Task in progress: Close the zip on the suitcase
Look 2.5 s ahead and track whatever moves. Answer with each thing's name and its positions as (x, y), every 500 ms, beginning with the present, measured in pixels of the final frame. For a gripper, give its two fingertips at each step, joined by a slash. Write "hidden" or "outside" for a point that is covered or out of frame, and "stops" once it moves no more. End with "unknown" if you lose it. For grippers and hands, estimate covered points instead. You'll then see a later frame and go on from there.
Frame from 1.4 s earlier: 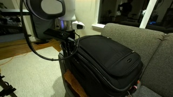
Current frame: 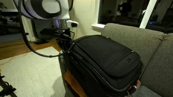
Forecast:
robot gripper: (67, 56)/(68, 56) (63, 54)/(65, 54) (61, 53)/(64, 53) (58, 52)/(63, 52) (55, 50)/(62, 52) (53, 50)/(61, 51)

